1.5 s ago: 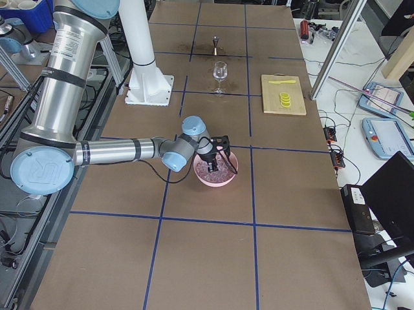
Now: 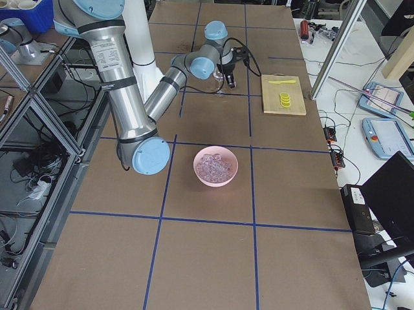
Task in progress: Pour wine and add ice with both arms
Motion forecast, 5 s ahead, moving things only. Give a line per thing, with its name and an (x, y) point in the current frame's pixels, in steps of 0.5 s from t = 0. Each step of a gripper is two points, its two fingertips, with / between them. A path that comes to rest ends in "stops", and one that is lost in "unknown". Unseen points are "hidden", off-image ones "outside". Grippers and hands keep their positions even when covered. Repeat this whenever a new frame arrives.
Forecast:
clear ice cube: (233, 85) (228, 73) (222, 61) (221, 61) (222, 64) (222, 67) hidden hidden hidden (221, 75) (221, 75)
robot's right gripper: (232, 85)/(233, 88) (224, 62)/(224, 65) (222, 58)/(222, 60) (220, 60)/(220, 62) (219, 57)/(220, 66) (221, 57)/(223, 68) (236, 70)/(240, 81) (248, 100)/(256, 112) (242, 146)/(250, 162) (222, 180)/(226, 199) (207, 196)/(210, 217)

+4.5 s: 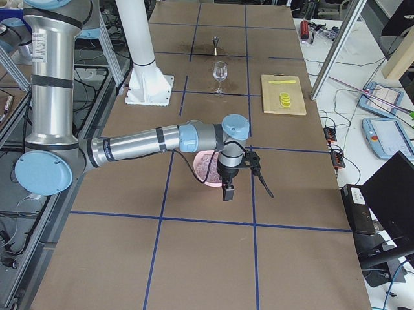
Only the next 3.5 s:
robot's right gripper: (221, 181)/(225, 200) (206, 196)/(209, 217) (199, 200)/(201, 222) (200, 199)/(202, 221) (197, 202)/(199, 224) stops

